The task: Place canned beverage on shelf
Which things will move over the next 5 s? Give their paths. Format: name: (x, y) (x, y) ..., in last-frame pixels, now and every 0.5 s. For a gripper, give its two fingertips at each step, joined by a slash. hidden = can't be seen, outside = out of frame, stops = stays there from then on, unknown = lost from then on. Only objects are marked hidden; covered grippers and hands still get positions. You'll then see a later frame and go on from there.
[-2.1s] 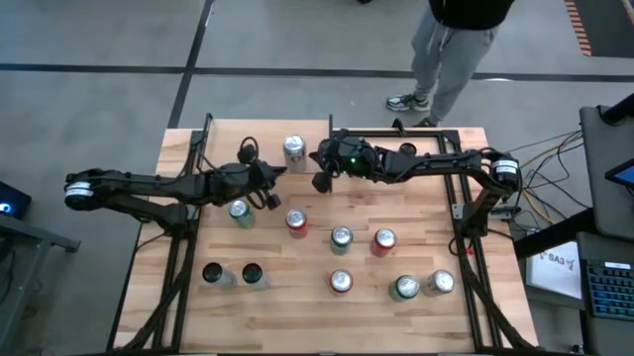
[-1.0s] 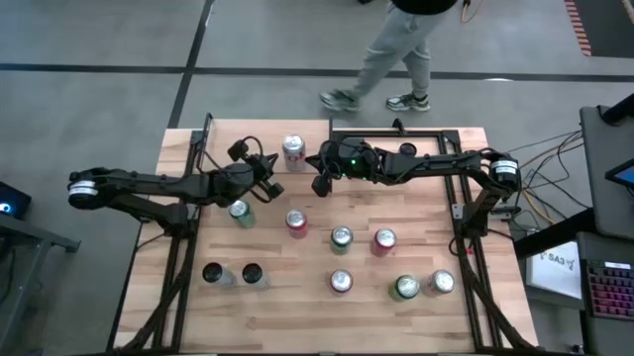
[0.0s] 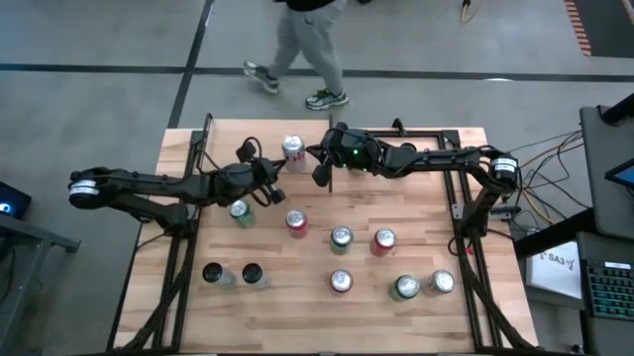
robot's left gripper: (285, 161)/(285, 161) (281, 157)/(281, 157) (286, 176)/(286, 176) (286, 174)/(286, 174) (286, 168)/(286, 168) (282, 159)/(282, 159) (280, 156)/(280, 156) (273, 160)/(273, 160) (268, 167)/(268, 167) (257, 166)/(257, 166) (260, 168)/(260, 168)

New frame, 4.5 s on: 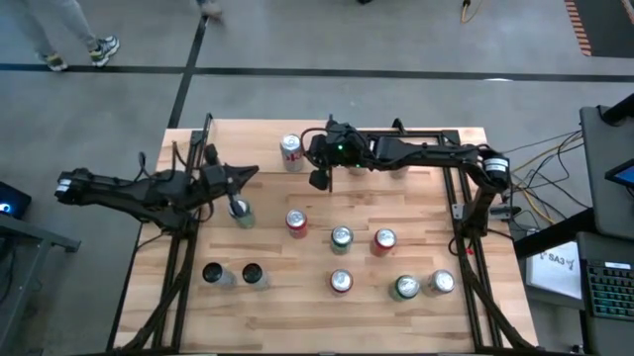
silver Diet Coke can: (291, 153) (287, 152) (284, 151) (281, 149) (279, 147) (278, 144) (277, 140) (277, 140) (277, 140) (277, 137) (277, 134)
robot's left gripper: (257, 166)/(257, 166) (260, 168)/(260, 168) (274, 175)/(274, 175) (285, 170)/(285, 170) (286, 158)/(286, 158) (280, 150)/(280, 150) (281, 154)/(281, 154) (272, 161)/(272, 161) (277, 152)/(277, 152) (273, 146)/(273, 146) (280, 159)/(280, 159)
robot's right gripper: (303, 154)/(303, 154) (296, 153)/(296, 153) (292, 154)/(292, 154) (302, 157)/(302, 157) (303, 164)/(303, 164) (306, 168)/(306, 168) (311, 176)/(311, 176) (320, 180)/(320, 180) (323, 188)/(323, 188) (324, 193)/(324, 193) (326, 197)/(326, 197)

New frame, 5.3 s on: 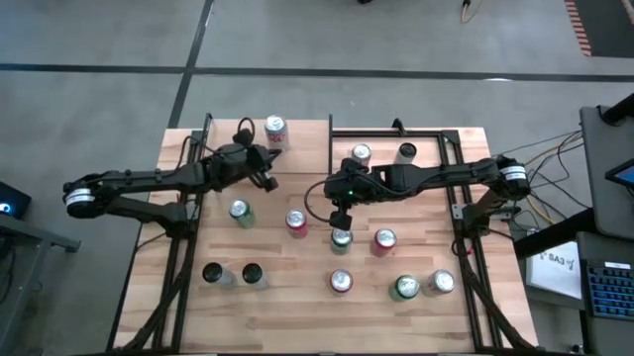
robot's left gripper: (280, 149)/(280, 149) (281, 142)/(281, 142) (287, 142)/(287, 142) (270, 146)/(270, 146) (276, 142)/(276, 142) (281, 139)/(281, 139) (276, 141)/(276, 141) stops

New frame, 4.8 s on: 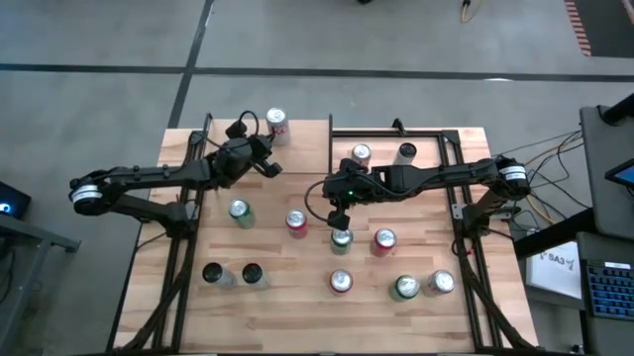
robot's left gripper: (274, 136)/(274, 136) (278, 137)/(278, 137) (280, 135)/(280, 135) (278, 135)/(278, 135) (276, 138)/(276, 138) (275, 133)/(275, 133) (273, 130)/(273, 130) (274, 135)/(274, 135) (274, 156)/(274, 156) (279, 188)/(279, 188) (279, 194)/(279, 194)
robot's right gripper: (323, 196)/(323, 196) (323, 196)/(323, 196) (323, 196)/(323, 196) (323, 196)/(323, 196) (323, 196)/(323, 196) (323, 196)/(323, 196) (322, 197)/(322, 197) (323, 197)/(323, 197) (321, 206)/(321, 206) (316, 220)/(316, 220) (316, 239)/(316, 239)

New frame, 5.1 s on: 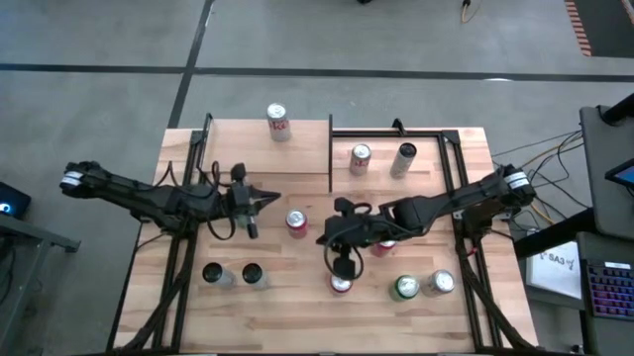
robot's left gripper: (280, 194)/(280, 194) (287, 221)/(287, 221) (293, 236)/(293, 236) (288, 241)/(288, 241) (280, 231)/(280, 231) stops
robot's right gripper: (317, 244)/(317, 244) (332, 265)/(332, 265) (333, 269)/(333, 269) (326, 257)/(326, 256) (325, 256)/(325, 256) (325, 260)/(328, 244) (324, 262)/(327, 243) (324, 266)/(326, 247) (329, 257)/(334, 235) (335, 249)/(341, 224) (336, 246)/(343, 222)

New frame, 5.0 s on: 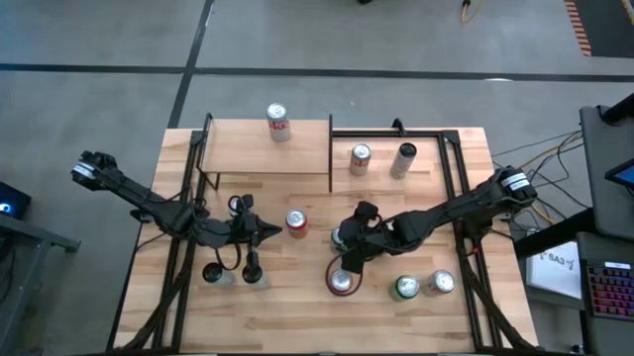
green soda can: (341, 240) (341, 240) (341, 240) (334, 230) (326, 221) (321, 207) (316, 194) (316, 188) stops
robot's left gripper: (281, 230)/(281, 230) (282, 229)/(282, 229) (282, 229)/(282, 229) (282, 229)/(282, 229) (282, 225)/(282, 225) (281, 222)/(281, 222) (285, 202)/(287, 210) (298, 181)/(306, 207) (308, 180)/(317, 204) (307, 175)/(318, 199) (313, 175)/(323, 196)
robot's right gripper: (336, 246)/(343, 222) (336, 248)/(343, 225) (336, 245)/(342, 227) (336, 242)/(342, 223) (324, 229)/(329, 208) (314, 202)/(317, 180) (317, 200)/(315, 178) (317, 192)/(316, 170) (319, 193)/(317, 170) (314, 191)/(315, 168) (313, 192)/(313, 169)

